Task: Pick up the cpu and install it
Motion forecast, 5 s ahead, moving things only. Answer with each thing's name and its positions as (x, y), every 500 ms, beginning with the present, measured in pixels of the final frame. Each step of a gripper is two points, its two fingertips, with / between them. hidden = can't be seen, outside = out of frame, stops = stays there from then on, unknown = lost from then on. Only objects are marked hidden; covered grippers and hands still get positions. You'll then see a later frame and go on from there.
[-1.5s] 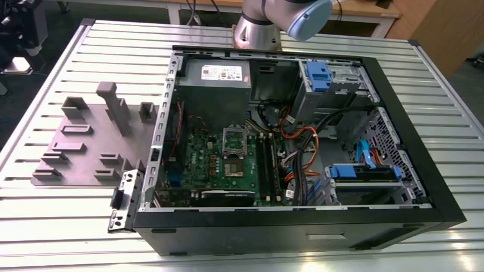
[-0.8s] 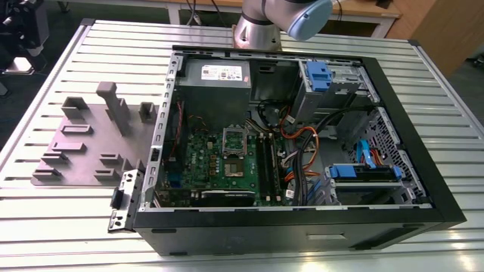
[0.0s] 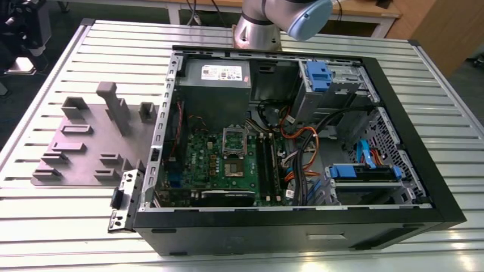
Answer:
silver square CPU chip: (21, 66) (22, 66) (23, 66) (24, 66) (25, 66) (27, 67) (28, 67) (30, 67) (31, 67) (34, 67) (38, 68)
gripper: (43, 76)/(16, 75) (44, 76)/(16, 75) (44, 76)/(17, 75) (45, 76)/(18, 75) (47, 76)/(19, 75) (47, 76)/(20, 76) (49, 76)/(22, 76) (52, 77)/(26, 76) (53, 77)/(26, 77) (55, 77)/(28, 77) (58, 77)/(31, 77)

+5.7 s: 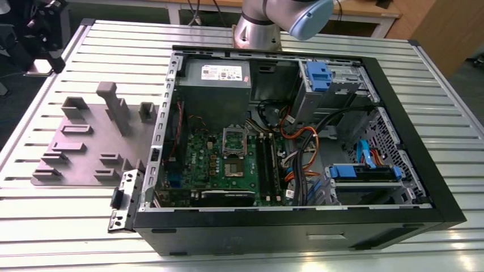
silver square CPU chip: (41, 68) (44, 68) (47, 68) (50, 69) (50, 69) (52, 70) (53, 70) stops
gripper: (60, 77)/(33, 77) (61, 77)/(34, 77) (69, 77)/(43, 77) (69, 78)/(42, 77) (69, 79)/(42, 78) (71, 79)/(44, 78) (71, 79)/(45, 78) (72, 79)/(45, 78) stops

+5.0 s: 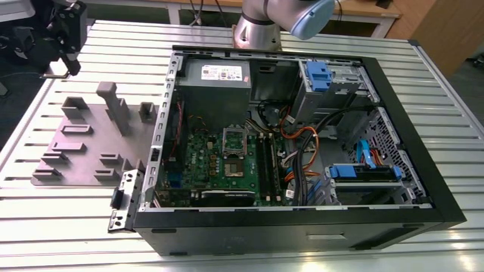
silver square CPU chip: (57, 70) (58, 70) (59, 70) (61, 70) (62, 70) (63, 70) (65, 70) (67, 70) (70, 70) (72, 70) (74, 71)
gripper: (75, 79)/(49, 79) (76, 79)/(49, 79) (77, 79)/(51, 79) (78, 79)/(51, 79) (80, 79)/(53, 79) (82, 79)/(55, 79) (84, 79)/(57, 79) (87, 79)/(60, 79) (89, 79)/(63, 79) stops

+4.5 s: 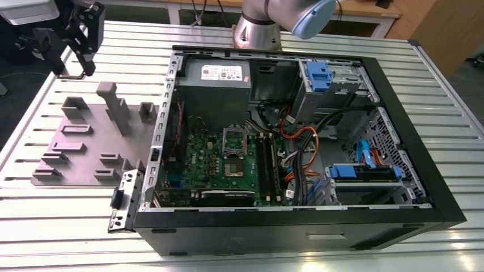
silver square CPU chip: (72, 70) (74, 71) (75, 71) (77, 72) (82, 73) (86, 74) (90, 74) (95, 74) (100, 74) (104, 74) (108, 75)
gripper: (90, 79)/(64, 79) (91, 79)/(65, 79) (93, 80)/(67, 80) (94, 82)/(68, 82) (99, 82)/(72, 82) (104, 82)/(77, 82) (107, 82)/(81, 82) (112, 82)/(86, 82) (117, 82)/(91, 82) (121, 82)/(95, 82) (125, 82)/(99, 82)

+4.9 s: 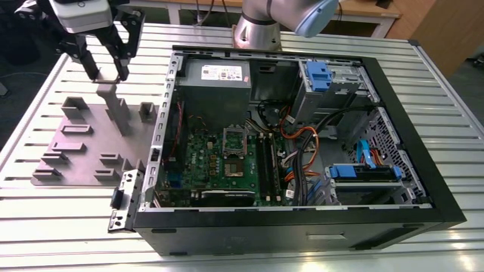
silver square CPU chip: (107, 75) (110, 75) (112, 75) (114, 75) (117, 75) (119, 76) (123, 76) (123, 76) (123, 76) (123, 76) (130, 76)
gripper: (124, 82)/(98, 82) (127, 83)/(101, 82) (127, 83)/(102, 82) (129, 83)/(103, 82) (132, 83)/(106, 82) (135, 83)/(110, 82) (138, 83)/(112, 82) (139, 83)/(113, 82) (139, 83)/(113, 82) (139, 83)/(113, 83) (147, 83)/(121, 83)

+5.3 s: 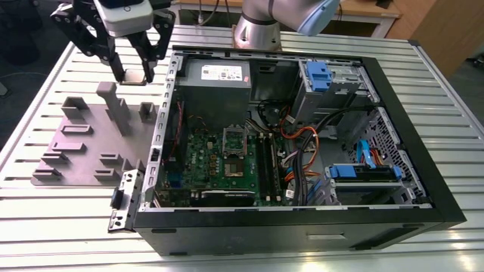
silver square CPU chip: (134, 77) (141, 78) (147, 79) (154, 80) (161, 81) (165, 82) (168, 82) (171, 83) (173, 83) (176, 83) (178, 83)
gripper: (149, 84)/(123, 83) (153, 86)/(127, 86) (160, 87)/(134, 87) (170, 88)/(144, 87) (177, 88)/(151, 88) (182, 88)/(156, 88) (182, 88)/(156, 88) (182, 88)/(156, 88) (184, 88)/(159, 88) (189, 88)/(164, 88) (194, 88)/(169, 88)

